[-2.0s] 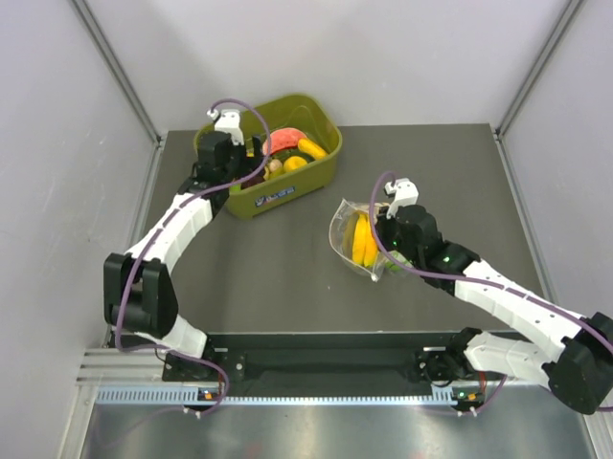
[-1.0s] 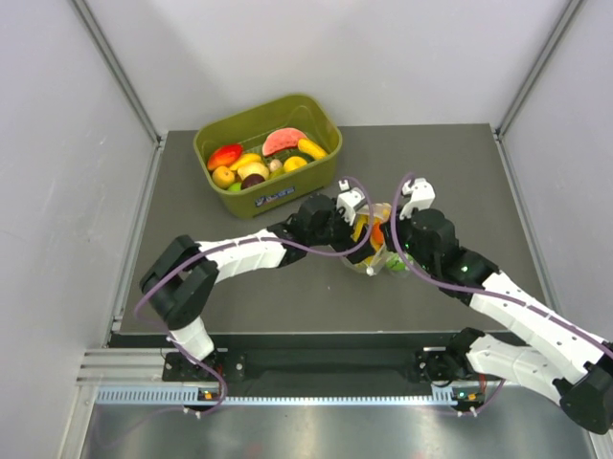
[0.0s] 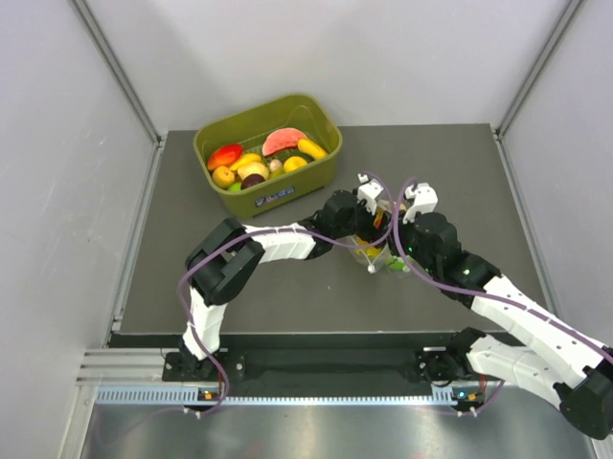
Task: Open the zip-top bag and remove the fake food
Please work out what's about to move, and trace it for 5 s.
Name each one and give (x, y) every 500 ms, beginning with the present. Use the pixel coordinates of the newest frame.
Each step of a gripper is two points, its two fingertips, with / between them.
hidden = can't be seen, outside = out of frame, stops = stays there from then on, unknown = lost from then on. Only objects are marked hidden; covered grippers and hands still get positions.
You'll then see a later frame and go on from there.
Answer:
round toy orange: (381, 220) (383, 222) (373, 225) (361, 218) (366, 221) (377, 226) (383, 229) (381, 225) (387, 220) (383, 223) (375, 223)
robot's left gripper: (376, 218)/(396, 234) (373, 226)/(387, 238) (362, 226)/(376, 239) (352, 215)/(367, 229) (306, 176)/(325, 184) (345, 219)/(363, 238) (362, 225)/(381, 242) (367, 219)/(387, 235) (375, 218)/(392, 232) (367, 219)/(386, 233) (359, 217)/(378, 232)
robot's right gripper: (384, 230)/(385, 229) (386, 230)/(387, 229) (396, 229)/(397, 229) (397, 233)/(398, 233) stops

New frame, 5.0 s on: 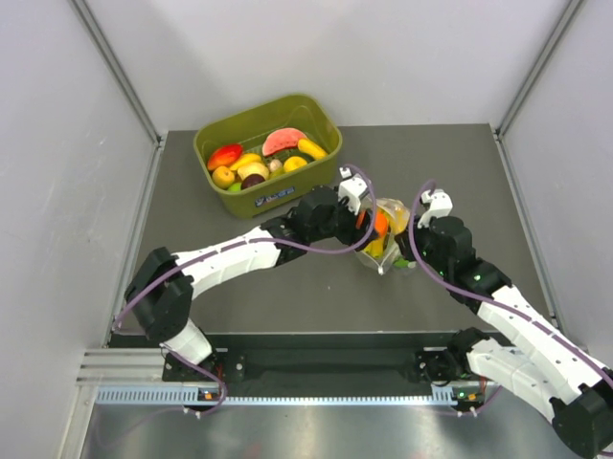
round toy orange: (374, 223) (339, 210) (282, 161) hidden hidden (292, 146) stops
robot's left gripper: (358, 218)/(377, 234) (329, 222)/(348, 235) (261, 167)/(284, 169) (243, 149)/(272, 147) (253, 138)/(285, 142) (324, 164)/(350, 184) (360, 222)/(382, 246) (357, 230)/(381, 250) (357, 237)/(381, 255) (359, 246)/(379, 262) (362, 254)/(365, 256)

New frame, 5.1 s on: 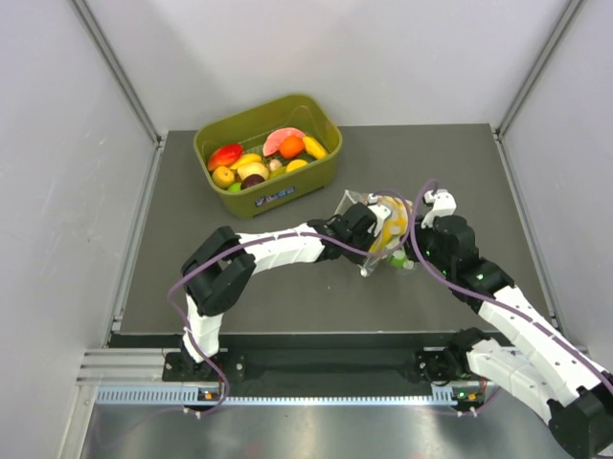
yellow toy banana bunch: (383, 228) (380, 228) (381, 225) (375, 223) (366, 222) (363, 223) (365, 223) (365, 222) (363, 223) (355, 233) (345, 247)
yellow-orange oval toy fruit: (400, 216) (400, 214) (399, 212) (395, 211) (394, 211) (391, 211) (387, 212) (386, 214) (385, 215) (381, 216) (379, 216)
robot's left gripper: (361, 253)/(364, 256) (352, 242)/(377, 262) (359, 237)/(383, 257) (361, 237)/(380, 255) (360, 242)/(368, 250) (352, 242)/(363, 252) (353, 245)/(367, 257) (355, 251)/(359, 254) (349, 236)/(352, 238) (341, 248)/(344, 251) (327, 264)/(331, 267)
robot's right gripper: (402, 236)/(403, 236) (396, 243)/(407, 242) (400, 239)/(415, 239) (399, 233)/(409, 234) (399, 231)/(399, 231) stops

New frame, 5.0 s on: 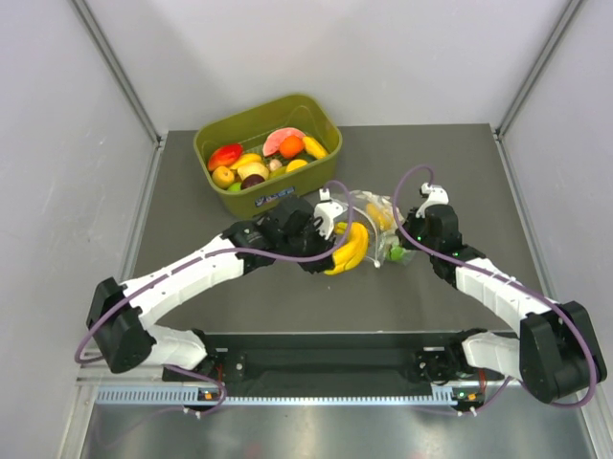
clear zip-top bag: (372, 228) (370, 228) (370, 228) (370, 228) (370, 228) (370, 228) (382, 228) (384, 226) (385, 227) (384, 230) (383, 232)
yellow toy banana bunch: (347, 248) (315, 239) (283, 195) (260, 137) (268, 137) (264, 144) stops
yellow-orange oval toy fruit: (379, 216) (379, 216) (379, 216) (379, 216) (379, 216) (379, 216) (386, 218) (390, 218) stops
robot's left gripper: (329, 263)/(332, 266) (298, 262)/(302, 265) (277, 223)/(281, 224) (258, 150)/(263, 150) (251, 147)/(281, 149) (300, 154)/(333, 168) (337, 215)/(366, 230) (343, 213)/(371, 229) (359, 214)/(380, 229) (363, 224)/(378, 237) (364, 225)/(378, 237)
robot's right gripper: (398, 231)/(398, 231) (398, 231)/(398, 231) (398, 231)/(398, 231) (398, 231)/(398, 231) (398, 231)/(398, 231) (398, 231)/(398, 231) (406, 235)/(406, 235) (409, 237)/(409, 237) (409, 237)/(409, 237) (410, 237)/(411, 238) (403, 243)/(419, 247)

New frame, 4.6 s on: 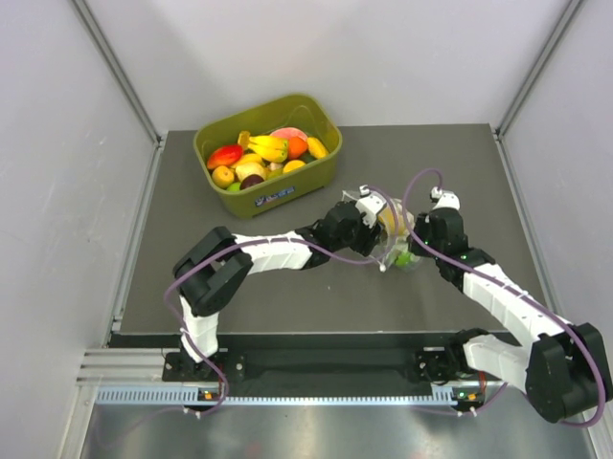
clear zip-top bag: (383, 231) (382, 232) (382, 233) (381, 234) (390, 243) (392, 245) (394, 245) (395, 245) (392, 248) (389, 250) (386, 253)
small green striped watermelon: (405, 256) (402, 257) (399, 257) (396, 257) (388, 253) (390, 256) (391, 257) (391, 257) (386, 261) (381, 264) (375, 269)
yellow-orange oval toy fruit: (391, 220) (391, 221) (392, 221) (393, 222) (407, 223) (410, 226) (412, 227) (414, 227) (406, 229) (399, 231) (392, 232)
robot's left gripper: (363, 227)/(378, 240) (364, 224)/(378, 236) (359, 225)/(375, 237) (368, 218)/(384, 227) (373, 216)/(390, 225) (380, 232)/(395, 241) (387, 232)/(401, 242) (394, 238)/(404, 246) (396, 241)/(396, 241) (387, 248)/(387, 248) (377, 254)/(377, 254)
robot's right gripper: (410, 238)/(414, 239) (400, 243)/(414, 246) (403, 246)/(403, 246) (402, 250)/(402, 250) (404, 273)/(404, 273) (406, 276)/(406, 276) (407, 276)/(407, 276) (407, 276)/(407, 276) (407, 276)/(407, 276) stops

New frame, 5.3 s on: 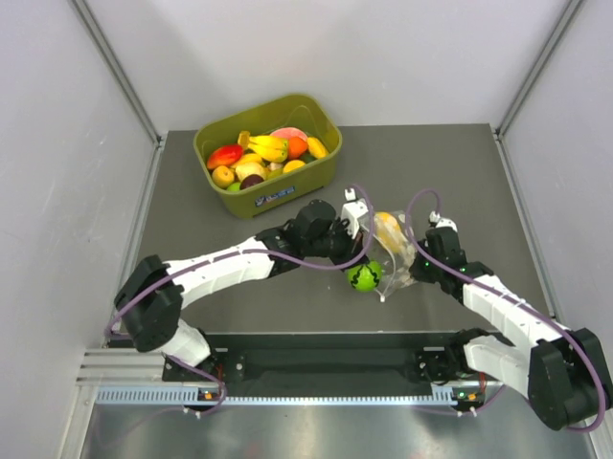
clear zip-top bag: (384, 253) (382, 252) (382, 251) (382, 251) (382, 250) (381, 250) (382, 249) (383, 248) (378, 245) (379, 231) (380, 231)
small green striped watermelon: (364, 274) (325, 219) (286, 134) (297, 137) (308, 140) (318, 143) stops
yellow-orange oval toy fruit: (389, 231) (389, 231) (389, 230) (388, 230) (387, 229) (386, 229) (387, 228) (387, 226) (383, 222) (387, 209) (389, 210)
beige toy food piece: (405, 272) (405, 272) (404, 271) (404, 270) (403, 269) (402, 269) (402, 269) (402, 268) (398, 264) (388, 253) (386, 253)
robot's left gripper: (369, 260)/(369, 260) (327, 201)/(327, 201) (283, 114)/(283, 114) (292, 110)/(300, 110) (292, 116)/(324, 121) (352, 211)/(364, 220) (365, 237)/(376, 245) (366, 233)/(377, 239) (357, 233)/(376, 242) (363, 228)/(382, 235) (367, 229)/(383, 235)
robot's right gripper: (411, 269)/(411, 269) (411, 268)/(411, 268) (409, 268)/(409, 268) (407, 268)/(407, 268) (407, 268)/(407, 268) (407, 265)/(407, 265) (408, 264)/(408, 264) (402, 245)/(431, 250) (393, 232)/(412, 235) (398, 230)/(398, 230) (398, 236)/(401, 236)

